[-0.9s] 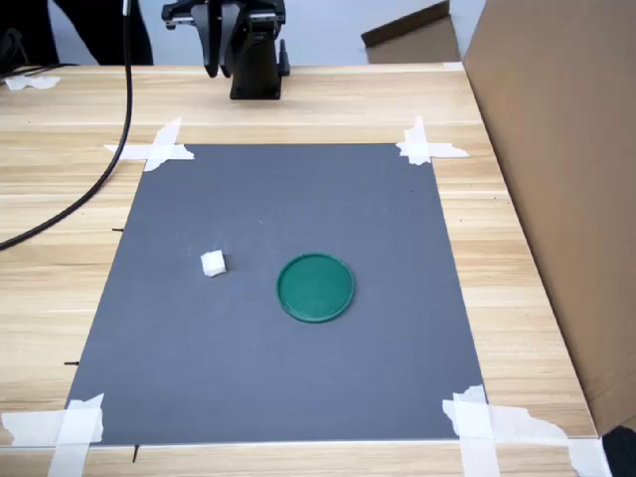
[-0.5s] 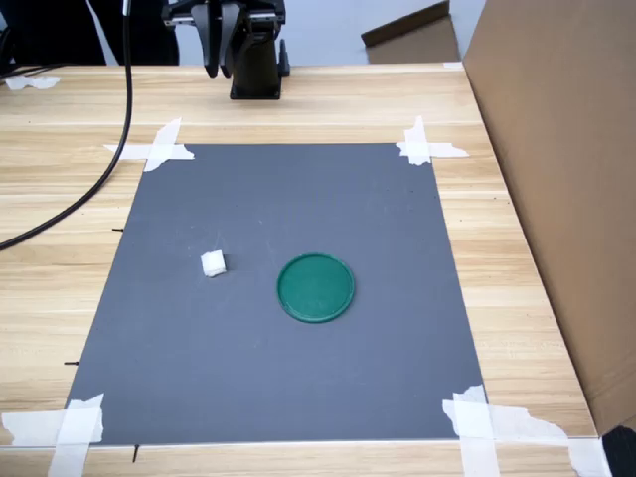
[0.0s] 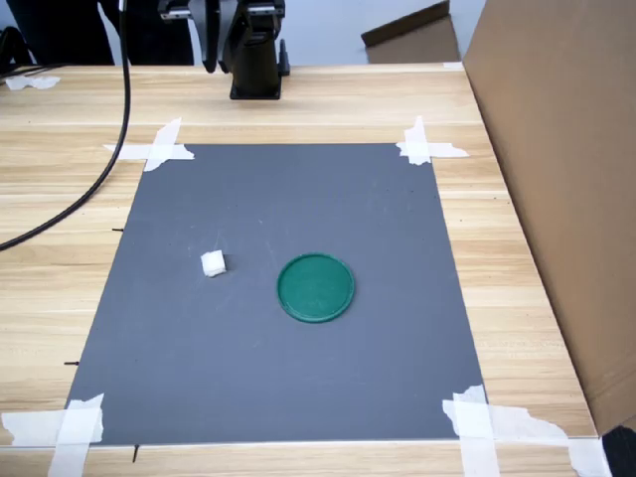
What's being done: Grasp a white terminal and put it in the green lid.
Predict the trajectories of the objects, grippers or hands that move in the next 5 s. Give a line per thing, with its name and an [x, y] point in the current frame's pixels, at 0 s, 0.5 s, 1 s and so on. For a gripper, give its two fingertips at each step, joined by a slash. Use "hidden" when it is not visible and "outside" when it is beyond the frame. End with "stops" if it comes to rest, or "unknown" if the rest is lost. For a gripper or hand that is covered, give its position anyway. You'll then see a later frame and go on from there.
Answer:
white terminal block: [214, 263] [214, 263] [214, 263] [214, 263] [214, 263] hidden hidden hidden hidden [272, 225] [313, 250]
gripper: [223, 72]/[210, 72] [219, 93]/[205, 92] [199, 125]/[180, 122] [207, 180]/[165, 184] [238, 203]/[193, 227] [233, 234]/[189, 258] [228, 253]/[182, 277] [232, 256]/[198, 275] [224, 236]/[200, 249] [312, 200]/[291, 218] [315, 255]/[295, 271]

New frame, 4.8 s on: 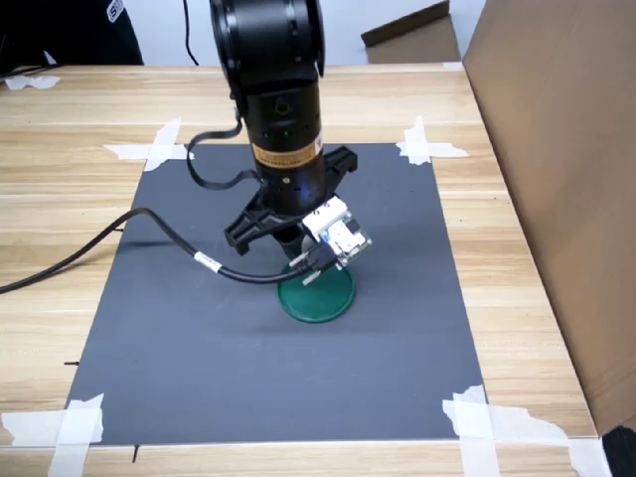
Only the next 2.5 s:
white terminal block: [314, 245] [312, 257] [309, 269] [308, 276] stops
gripper: [313, 241]/[293, 258] [322, 259]/[291, 284] [327, 251]/[285, 281] [302, 213]/[294, 217] [195, 122]/[195, 122] [192, 41]/[192, 41]

